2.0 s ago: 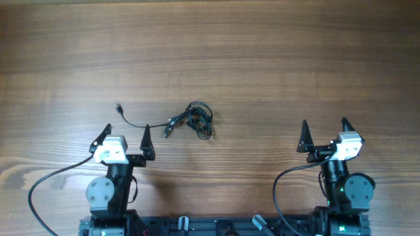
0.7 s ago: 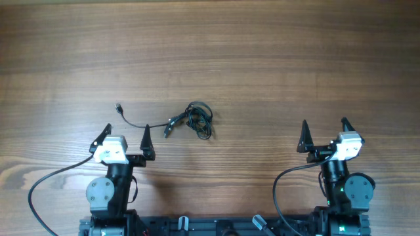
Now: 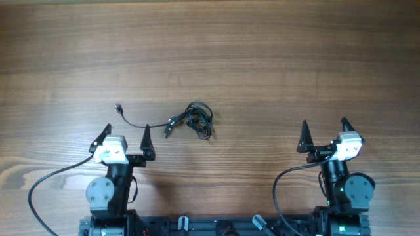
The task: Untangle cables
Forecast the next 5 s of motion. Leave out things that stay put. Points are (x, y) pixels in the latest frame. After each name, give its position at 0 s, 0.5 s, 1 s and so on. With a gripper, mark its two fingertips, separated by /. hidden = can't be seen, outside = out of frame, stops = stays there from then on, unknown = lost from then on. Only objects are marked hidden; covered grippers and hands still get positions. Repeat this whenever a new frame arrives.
robot's left gripper: (111, 124)/(147, 125) (111, 124)/(147, 125) (110, 124)/(145, 124) (105, 107)/(141, 104) (122, 96)/(154, 92) (151, 104)/(181, 108) (153, 100)/(184, 104) (172, 100)/(201, 109) (175, 101)/(202, 112) (179, 100)/(202, 117) (195, 100)/(202, 108)

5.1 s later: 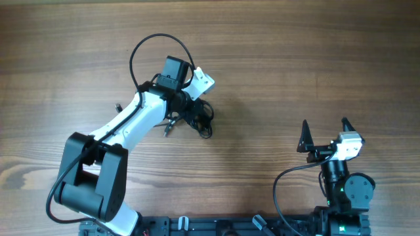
tangled black cables: (191, 120) (193, 112) (199, 92) (204, 84) (210, 79) (218, 76) (226, 66) (241, 64) (251, 67) (237, 64) (226, 64)
robot's left gripper: (195, 100)/(203, 109) (201, 106)/(201, 106) (202, 74)/(202, 74) (203, 64)/(203, 64) (206, 66)/(206, 66) (212, 63)/(212, 63) (210, 55)/(210, 55) (227, 61)/(227, 61) (239, 64)/(239, 64) (224, 54)/(224, 54) (175, 36)/(175, 36)
robot's right gripper: (305, 121)/(342, 118) (305, 121)/(342, 118) (305, 121)/(342, 118) (305, 120)/(342, 117) (295, 123)/(325, 117) (278, 92)/(300, 84) (265, 79)/(269, 81) (234, 99)/(239, 88) (239, 92)/(239, 92) (238, 94)/(238, 94) (237, 102)/(237, 102)

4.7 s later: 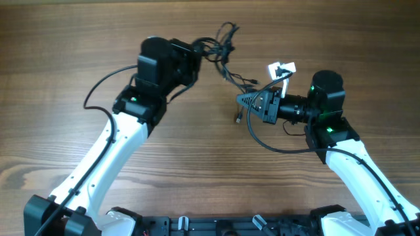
tangled black cables: (227, 62) (225, 66) (223, 71) (233, 80) (245, 84) (246, 84) (245, 85) (239, 88) (220, 69) (232, 78) (227, 87)
robot's left gripper: (204, 45)/(204, 45) (170, 35)/(170, 35) (177, 38)/(177, 38) (225, 55)/(225, 55) (243, 61)/(243, 61) (244, 62)/(244, 62) (249, 65)/(249, 65) (234, 52)/(234, 52) (204, 36)/(204, 36) (226, 48)/(226, 48) (239, 55)/(239, 54)
robot's right gripper: (238, 98)/(238, 98) (237, 102)/(237, 102) (233, 105)/(241, 96) (234, 97)/(240, 88) (237, 90)/(242, 86) (238, 88)/(243, 84) (241, 84)/(241, 84) (238, 105)/(238, 105) (235, 109)/(242, 105) (237, 83)/(247, 74) (247, 74)/(247, 74)

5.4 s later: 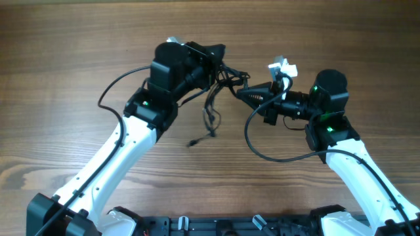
tangled black cables: (219, 92) (213, 93) (207, 94) (213, 94) (221, 94) (222, 99) (224, 104) (220, 101) (210, 88) (215, 79) (213, 68)
robot's left gripper: (224, 47)/(224, 46) (202, 48)/(202, 43) (194, 46)/(194, 46) (182, 62)/(207, 62) (192, 57)/(218, 80) (211, 65)/(230, 99) (222, 79)/(226, 90) (232, 91)/(233, 91) (202, 64)/(202, 64) (215, 63)/(215, 63) (228, 43)/(228, 43)
robot's right gripper: (237, 93)/(237, 93) (235, 109)/(235, 109) (235, 105)/(235, 105) (237, 95)/(237, 95) (243, 79)/(243, 79) (240, 80)/(240, 80) (239, 88)/(239, 88) (239, 93)/(238, 88) (242, 80)/(245, 81) (245, 71)/(254, 70) (223, 103)/(237, 102)

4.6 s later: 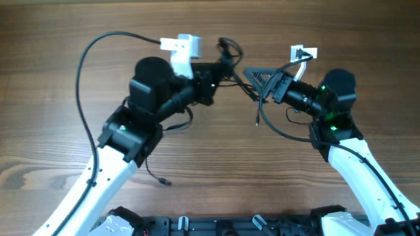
tangled black cables: (223, 80) (211, 66) (208, 61) (227, 62) (246, 60) (244, 68) (228, 80) (216, 80) (205, 94) (213, 107) (222, 122)
robot's left gripper: (224, 65)/(224, 65) (224, 38)/(224, 38) (206, 22)/(206, 22) (234, 37)/(234, 37) (251, 48)/(251, 48) (251, 49)/(251, 49) (221, 29)/(221, 29) (186, 16)/(186, 16) (181, 45)/(181, 45) (225, 80)/(225, 80) (232, 116)/(232, 116)
robot's right gripper: (245, 71)/(255, 72) (222, 107)/(238, 106) (226, 86)/(246, 78) (225, 74)/(247, 54) (224, 77)/(241, 55) (238, 68)/(239, 67) (242, 81)/(243, 81) (242, 85)/(242, 85) (230, 91)/(254, 83) (231, 102)/(253, 80) (238, 101)/(242, 96)

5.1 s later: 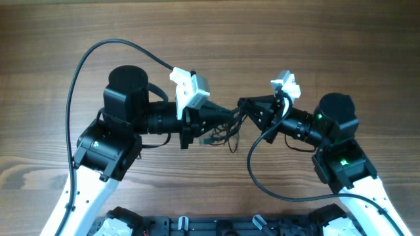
tangled black cables: (223, 127) (232, 122) (236, 113) (234, 108) (233, 105) (237, 96) (233, 102) (226, 103) (221, 102) (223, 101) (224, 101)
robot's left gripper: (232, 116)/(232, 116) (217, 93)/(232, 120) (209, 91)/(230, 120) (224, 91)/(242, 120) (227, 83)/(246, 112) (213, 76)/(238, 94) (231, 85)/(241, 92) (239, 83)/(239, 83) (229, 67)/(229, 67) (237, 71)/(237, 71) (254, 81)/(254, 81)
robot's right gripper: (239, 102)/(240, 102) (248, 101)/(248, 101) (261, 93)/(261, 93) (247, 88)/(247, 88) (248, 86)/(248, 86) (258, 72)/(258, 72) (246, 85)/(246, 85) (241, 93)/(259, 88) (243, 93)/(266, 86) (240, 87)/(264, 78) (235, 83)/(256, 71)

